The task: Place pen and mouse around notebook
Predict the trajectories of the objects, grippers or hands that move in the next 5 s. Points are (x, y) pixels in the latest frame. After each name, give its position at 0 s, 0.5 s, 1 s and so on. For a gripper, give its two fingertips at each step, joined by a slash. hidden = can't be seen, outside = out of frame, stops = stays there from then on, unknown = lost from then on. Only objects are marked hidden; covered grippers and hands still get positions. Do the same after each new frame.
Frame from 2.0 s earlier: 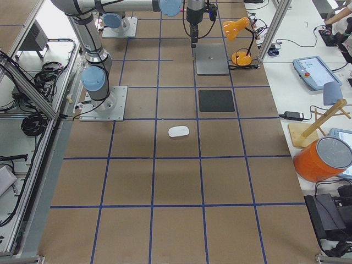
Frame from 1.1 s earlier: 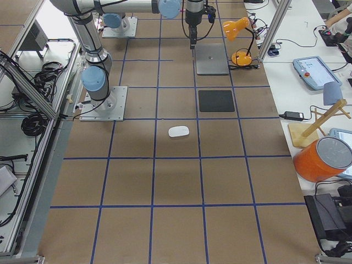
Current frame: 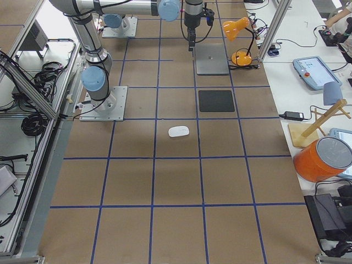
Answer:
white computer mouse: (179, 131) (179, 131) (179, 131) (179, 131) (179, 131) (179, 131) (179, 130) (181, 129) (182, 128) (202, 115) (213, 105)
right gripper: (191, 51)/(191, 48) (189, 66)/(190, 63) (187, 81)/(188, 78) (186, 103)/(187, 98) (185, 126)/(185, 120) (182, 135)/(182, 129) (181, 136)/(181, 130) (182, 135)/(182, 129) (183, 134)/(183, 128) (203, 122)/(203, 115) (215, 112)/(215, 105)
left gripper: outside outside outside outside outside (183, 5)/(183, 2) (183, 7)/(183, 3) (183, 9)/(183, 6) (182, 12)/(182, 8) stops

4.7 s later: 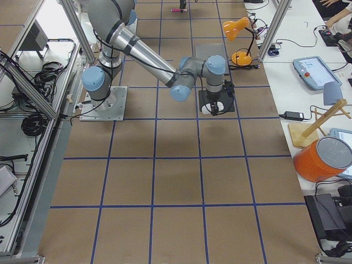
white computer mouse: (213, 108) (213, 103) (214, 99) stops
pink pen: (179, 10) (183, 10) (187, 10) (192, 13) (193, 26) (191, 37) (186, 53) (186, 55) (186, 57) stops
right gripper: (215, 115)/(214, 108) (216, 110)/(215, 104) (217, 105)/(216, 99) (217, 102)/(216, 96) (217, 101)/(216, 95) (218, 96)/(218, 90) (214, 67)/(214, 63) (208, 54)/(208, 50) (204, 53)/(204, 49) (200, 53)/(200, 49) (200, 52)/(200, 48)
left gripper: (182, 12)/(182, 9) (186, 11)/(186, 9) (191, 10)/(189, 8) (195, 13)/(193, 11) (197, 25)/(194, 23) (194, 37)/(190, 36) (191, 47)/(187, 46) (190, 52)/(185, 51) (191, 53)/(183, 52) (192, 53)/(182, 52) outside

